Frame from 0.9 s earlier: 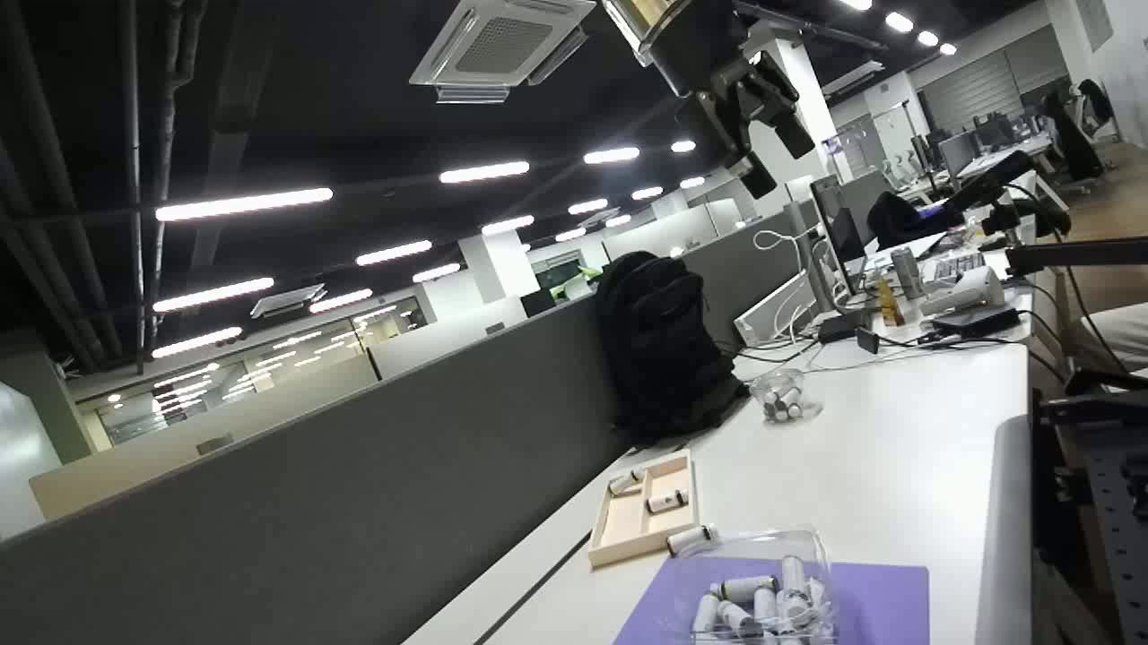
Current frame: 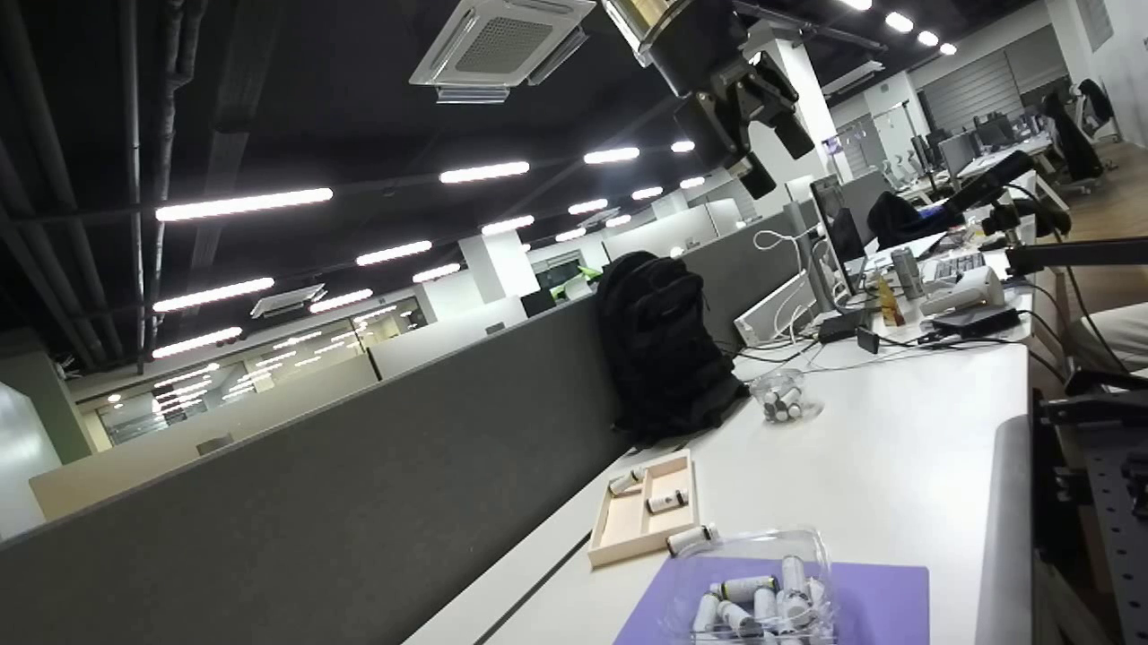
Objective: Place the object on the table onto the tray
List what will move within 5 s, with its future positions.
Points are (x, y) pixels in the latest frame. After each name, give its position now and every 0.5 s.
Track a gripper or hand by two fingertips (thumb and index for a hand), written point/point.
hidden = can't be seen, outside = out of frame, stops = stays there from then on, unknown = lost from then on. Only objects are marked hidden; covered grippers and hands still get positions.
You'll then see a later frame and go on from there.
human hand: outside outside (1126, 217)/(1110, 233) (1132, 185)/(1118, 203) outside (1123, 186)/(1109, 193) (1132, 206)/(1117, 215) outside outside outside outside
gripper: (799, 157)/(764, 192) (765, 198)/(730, 229) (742, 277)/(726, 295) (694, 298)/(690, 324) (685, 309)/(678, 340) (674, 343)/(663, 367) (707, 408)/(702, 428) (729, 437)/(732, 462) (732, 465)/(736, 495) (714, 486)/(714, 521) (713, 503)/(712, 540)

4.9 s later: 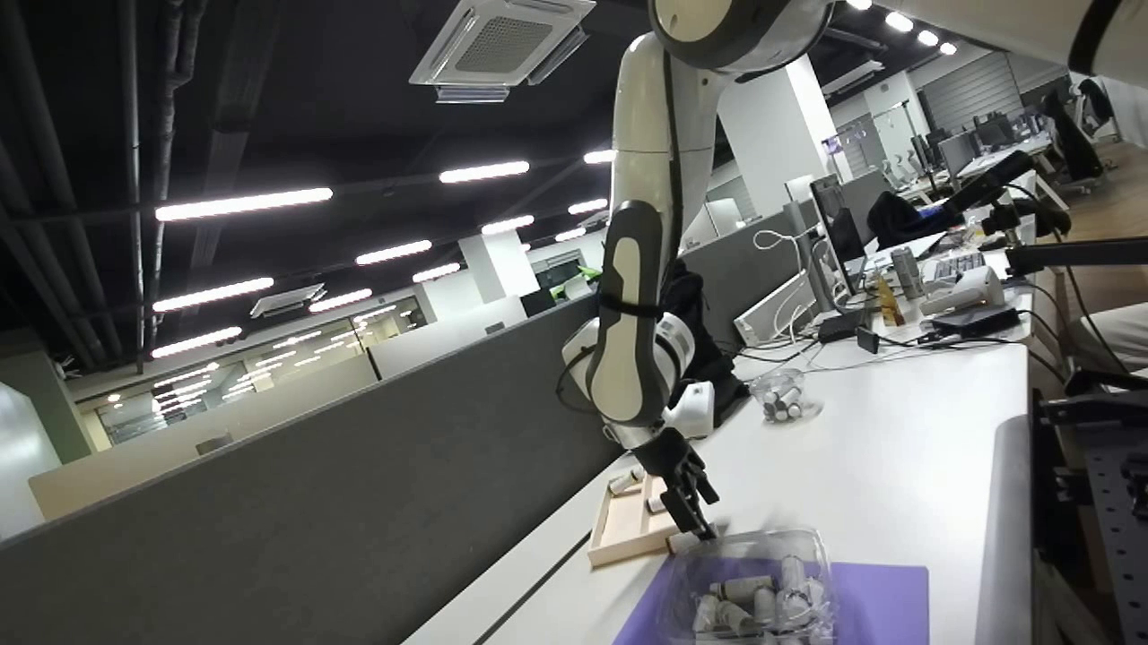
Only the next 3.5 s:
small white cylindrical bottle: (692, 539) (692, 539) (691, 538) (664, 521) (664, 511) (672, 502) (673, 509) (673, 514)
human hand: outside outside outside (1144, 201)/(1135, 208) (1140, 226)/(1127, 235) (1134, 258)/(1116, 270) outside outside
gripper: (712, 501)/(711, 539) (716, 519)/(716, 547) (713, 531)/(712, 542) (691, 521)/(690, 531) (675, 488)/(673, 498) (696, 499)/(691, 509) (691, 514)/(683, 523) (691, 503)/(667, 524)

